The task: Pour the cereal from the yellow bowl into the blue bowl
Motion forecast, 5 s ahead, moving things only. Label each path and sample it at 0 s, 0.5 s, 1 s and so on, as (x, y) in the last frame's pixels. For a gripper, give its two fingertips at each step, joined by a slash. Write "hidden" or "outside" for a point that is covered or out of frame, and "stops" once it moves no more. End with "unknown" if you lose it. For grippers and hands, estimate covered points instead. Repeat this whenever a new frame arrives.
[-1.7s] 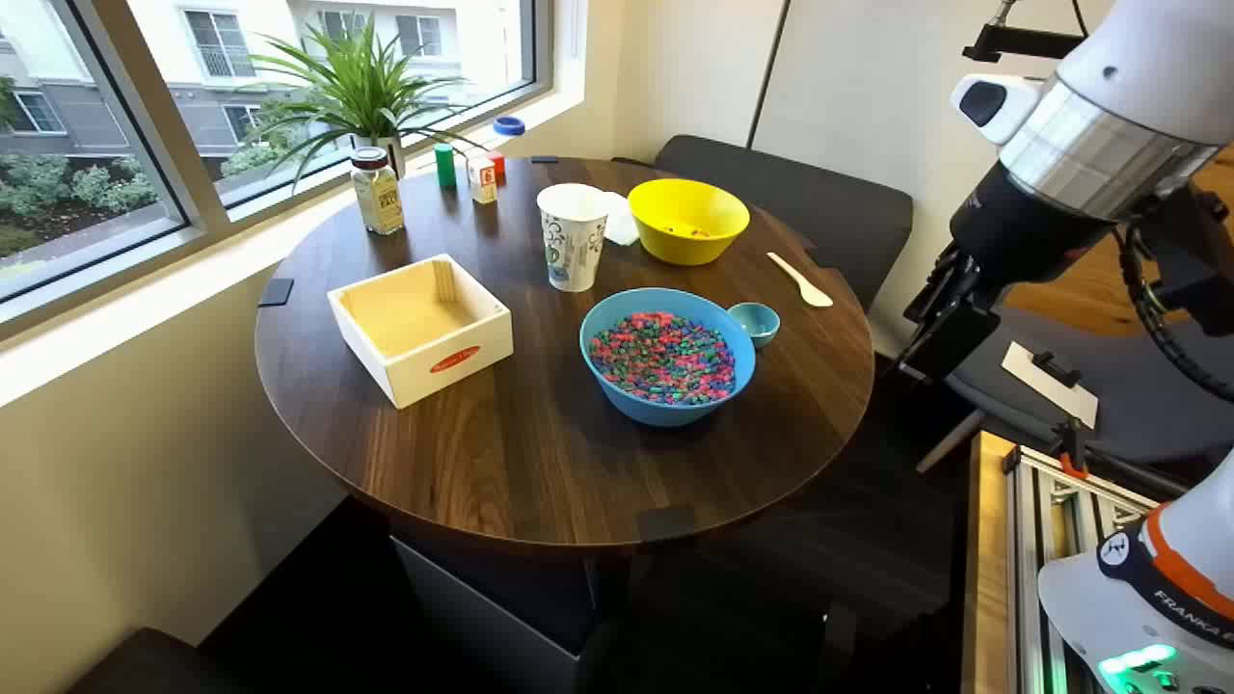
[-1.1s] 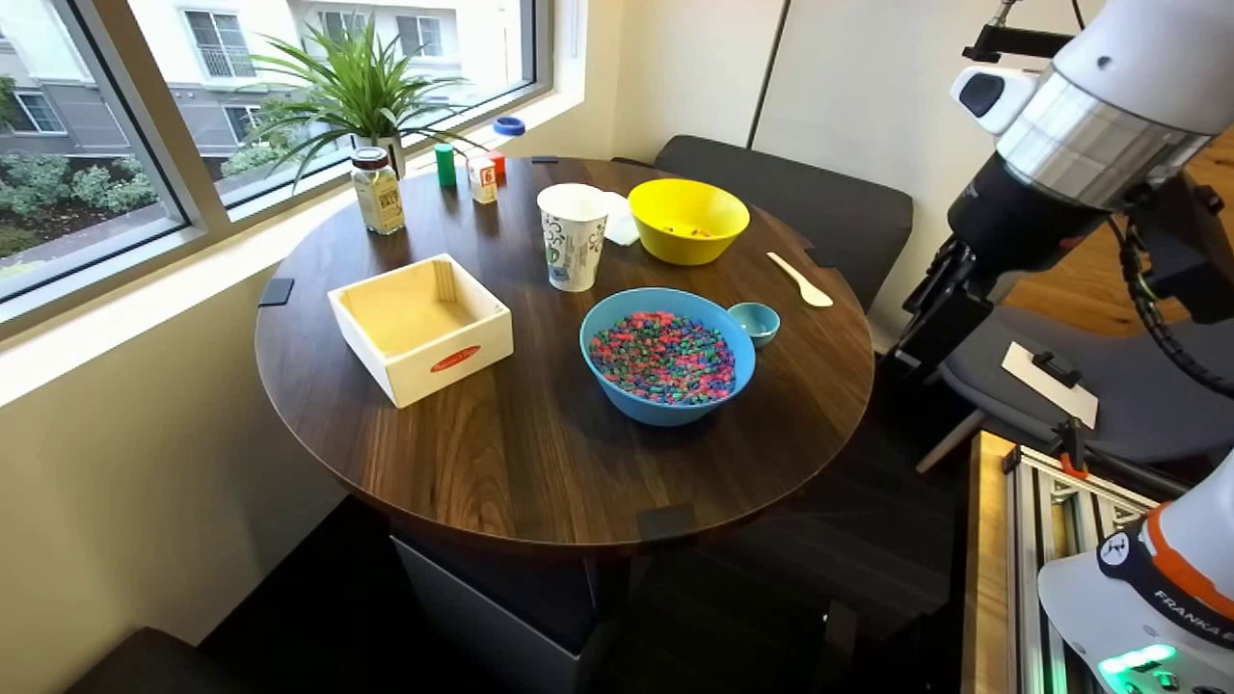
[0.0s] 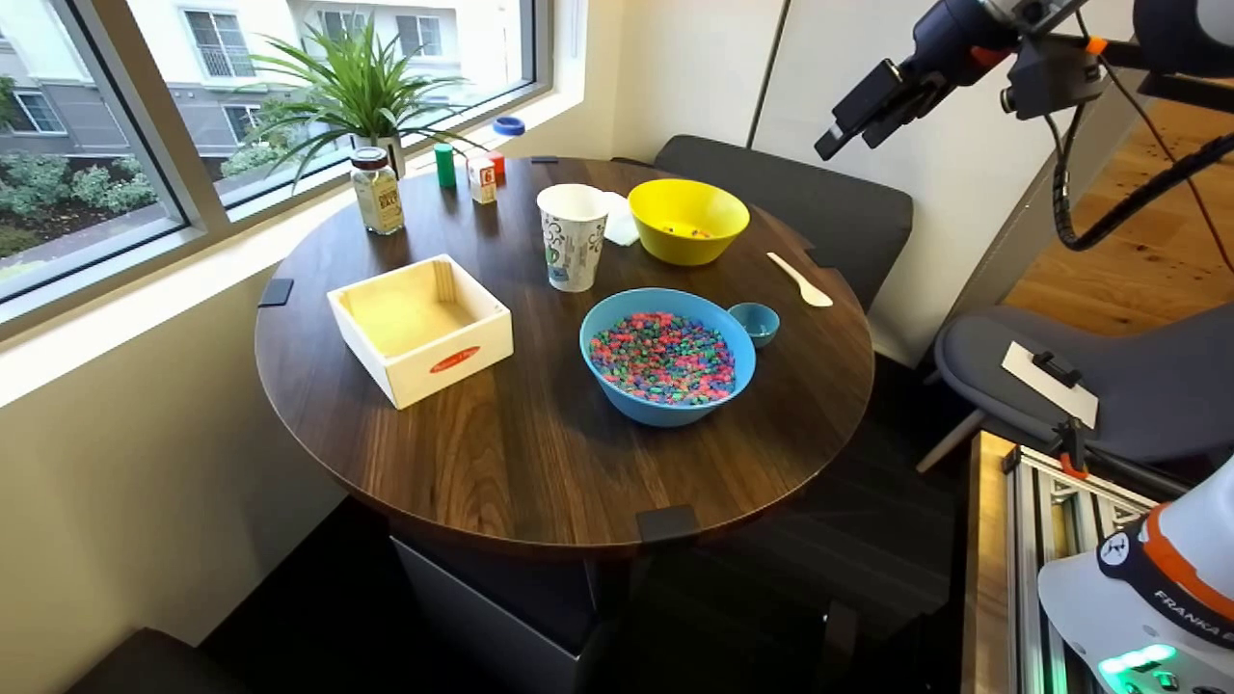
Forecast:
yellow bowl: (688, 220) (688, 220) (688, 220) (688, 220) (688, 220) (688, 220) (688, 220) (688, 220) (687, 220) (669, 212) (657, 204)
small portion of colorful cereal: (686, 237) (686, 237) (686, 237) (686, 237) (686, 237) (686, 237) (686, 237) (686, 237) (685, 237) (666, 227) (654, 218)
gripper: (866, 141)/(822, 154) (865, 122)/(821, 130) (828, 119)/(788, 131) (773, 135)/(732, 142) (750, 155)/(708, 158) (746, 158)/(703, 158) (742, 174)/(699, 173) (732, 189)/(690, 188) (719, 205)/(691, 206) (703, 207)/(699, 207) (698, 198)/(695, 198)

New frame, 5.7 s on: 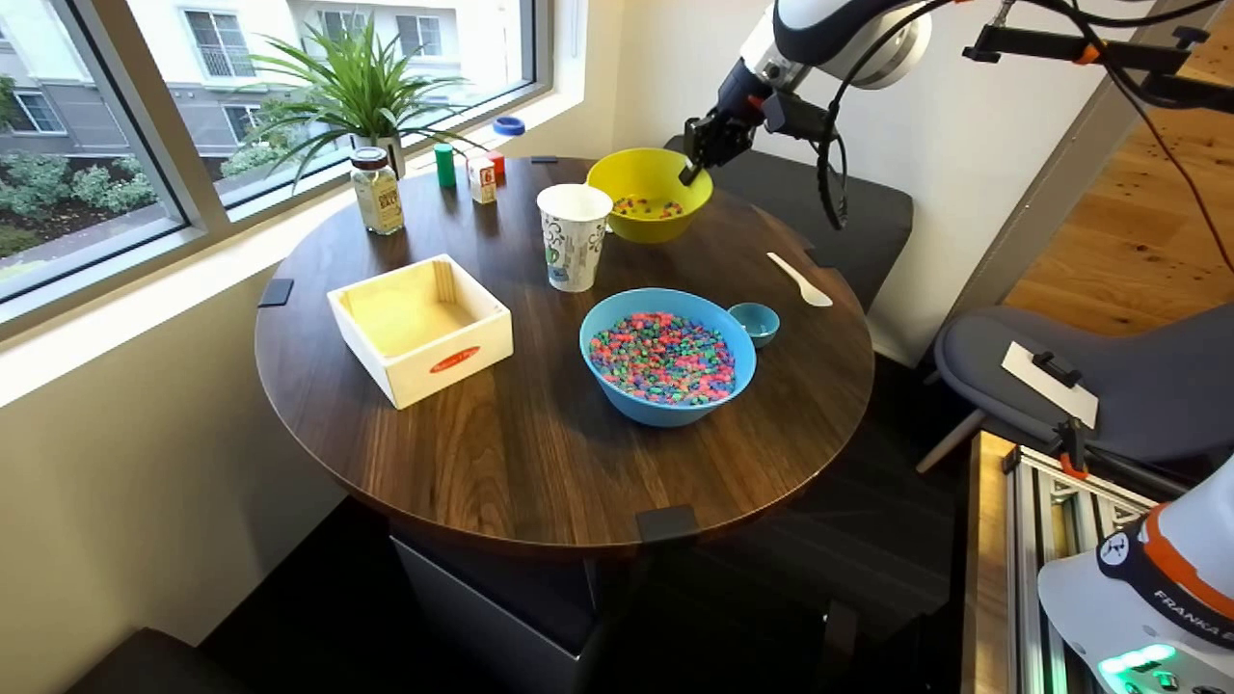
yellow bowl: (648, 195) (659, 184) (670, 174) (680, 165) (677, 179) (673, 194) (671, 215) (682, 246) (692, 253) (694, 239) (690, 227)
small portion of colorful cereal: (646, 210) (655, 202) (664, 194) (672, 189) (664, 214) (656, 239) (655, 271) (673, 306) (683, 311) (683, 297) (678, 283)
gripper: (687, 183)/(685, 183) (695, 154)/(693, 154) (703, 138)/(701, 138) (715, 143)/(713, 143) (712, 154)/(710, 155) (699, 166)/(698, 167) (695, 177)/(694, 178) (700, 199)/(698, 201) (708, 195)/(707, 198) (710, 171)/(709, 174) (706, 156)/(705, 160)

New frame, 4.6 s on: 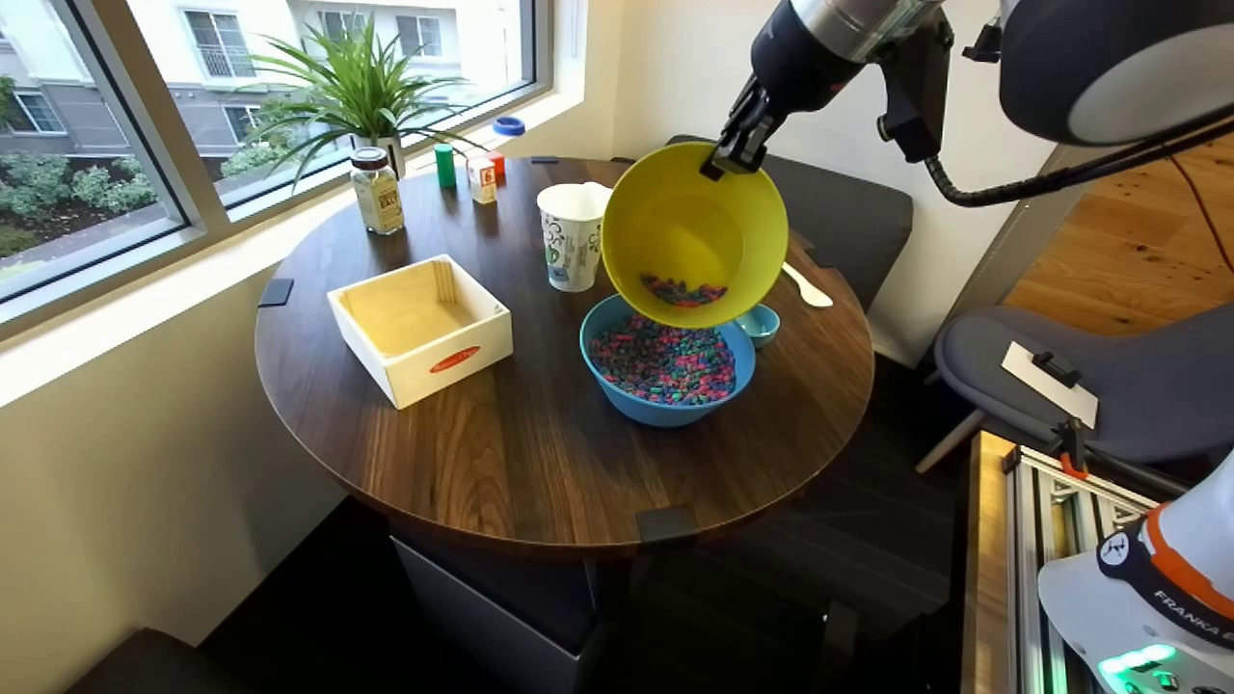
yellow bowl: (694, 235) (689, 224) (684, 212) (679, 213) (677, 226) (677, 220) (677, 214) (675, 205) (671, 191) stops
small portion of colorful cereal: (683, 293) (677, 280) (671, 266) (665, 267) (661, 281) (661, 305) (661, 329) (661, 345) stops
gripper: (710, 167)/(709, 171) (705, 152)/(704, 156) (699, 134)/(698, 139) (691, 130)/(690, 136) (684, 140)/(683, 146) (678, 130)/(677, 136) (678, 124)/(677, 130) (679, 118)/(679, 125) (672, 99)/(671, 106) stops

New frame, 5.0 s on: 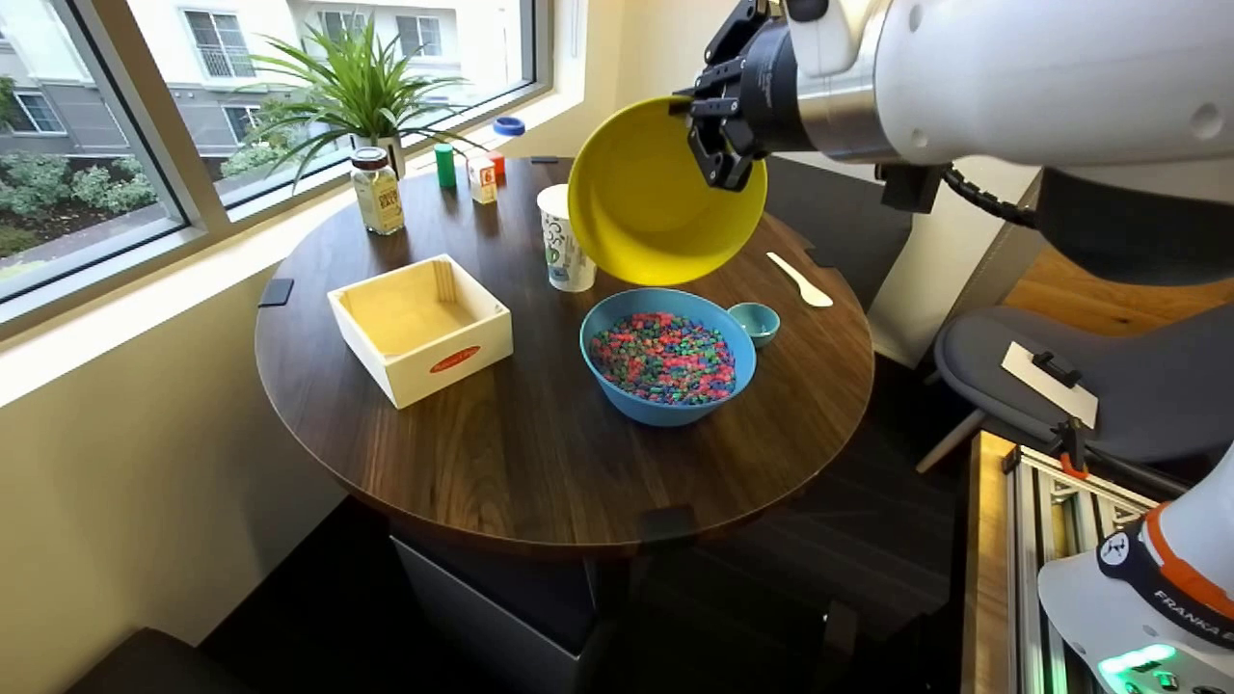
yellow bowl: (667, 191) (661, 149) (684, 135) (707, 119) (723, 116) (734, 139) (724, 162) (705, 185) (698, 210) (695, 216) (691, 222)
gripper: (679, 97)/(677, 104) (692, 66)/(690, 72) (723, 78)/(720, 81) (748, 86)/(745, 88) (765, 98)/(763, 98) (778, 130)/(775, 129) (768, 160)/(765, 159) (749, 187)/(747, 186) (740, 212)/(738, 211) (734, 223)/(732, 222) (730, 225)/(727, 225)

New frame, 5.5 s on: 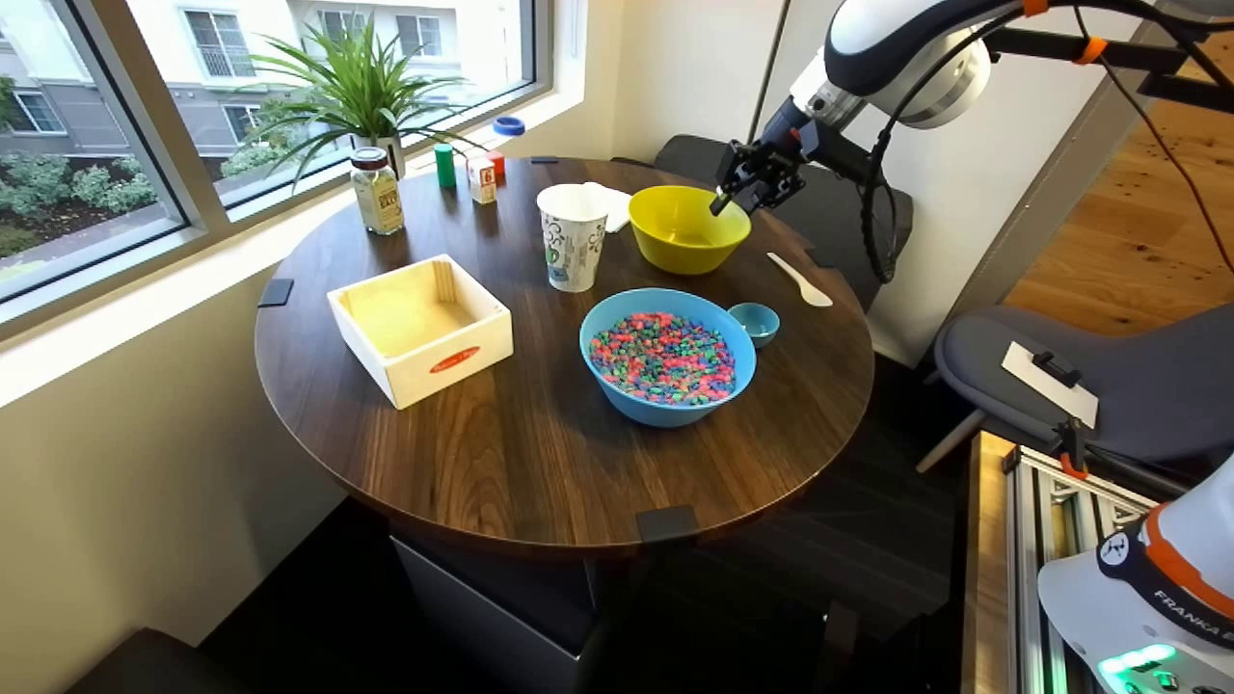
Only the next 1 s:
gripper: (736, 221)/(714, 213) (743, 195)/(700, 177) (752, 177)/(702, 158)

